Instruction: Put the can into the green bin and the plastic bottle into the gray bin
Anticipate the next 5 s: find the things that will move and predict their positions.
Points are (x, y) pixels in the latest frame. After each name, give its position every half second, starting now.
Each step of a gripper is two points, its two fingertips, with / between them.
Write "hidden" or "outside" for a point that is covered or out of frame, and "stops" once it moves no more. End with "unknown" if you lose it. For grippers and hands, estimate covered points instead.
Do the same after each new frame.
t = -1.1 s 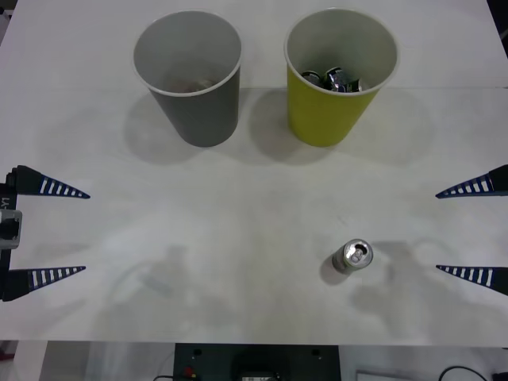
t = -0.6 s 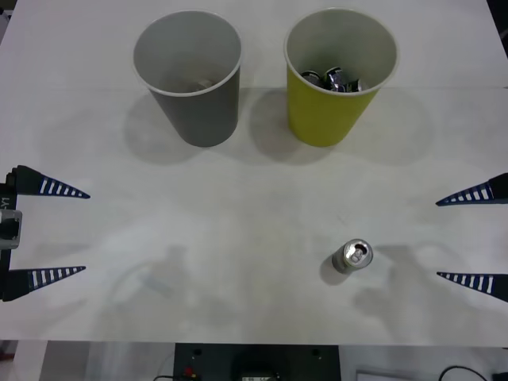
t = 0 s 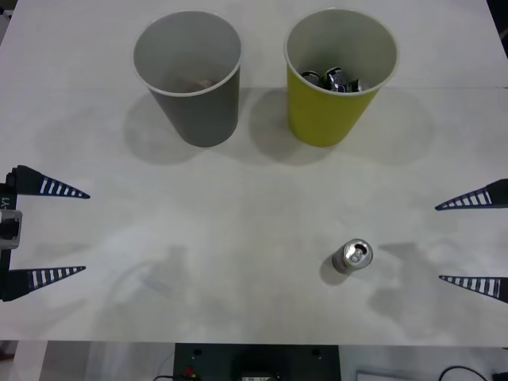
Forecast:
dark aluminium drink can: (352, 256) (352, 256) (352, 256) (352, 256) (352, 256) (352, 257) (353, 257) (359, 256) (371, 244) (377, 223) (391, 197)
robot's right gripper: (444, 274)/(440, 211) (428, 281)/(423, 221) (406, 283)/(402, 227) (383, 285)/(383, 232) (358, 286)/(361, 234) (340, 284)/(344, 234) (341, 264)/(342, 252) (345, 259)/(345, 256) (360, 247)/(360, 243) (362, 225)/(363, 221) (380, 198)/(382, 195)

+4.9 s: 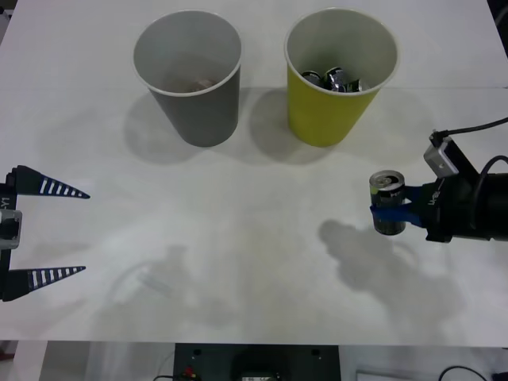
dark aluminium drink can: (387, 202) (412, 162) (425, 114) (403, 50) (366, 24) (346, 54) (333, 60) (321, 64) stops
robot's right gripper: (376, 202)/(378, 199) (397, 175)/(400, 173) (418, 114)/(421, 112) (390, 52)/(393, 51) (355, 26)/(358, 24) (338, 29)/(358, 17) (340, 28)/(375, 6) (371, 44)/(397, 16) (393, 114)/(412, 66) (420, 187)/(428, 124) (451, 231)/(452, 165)

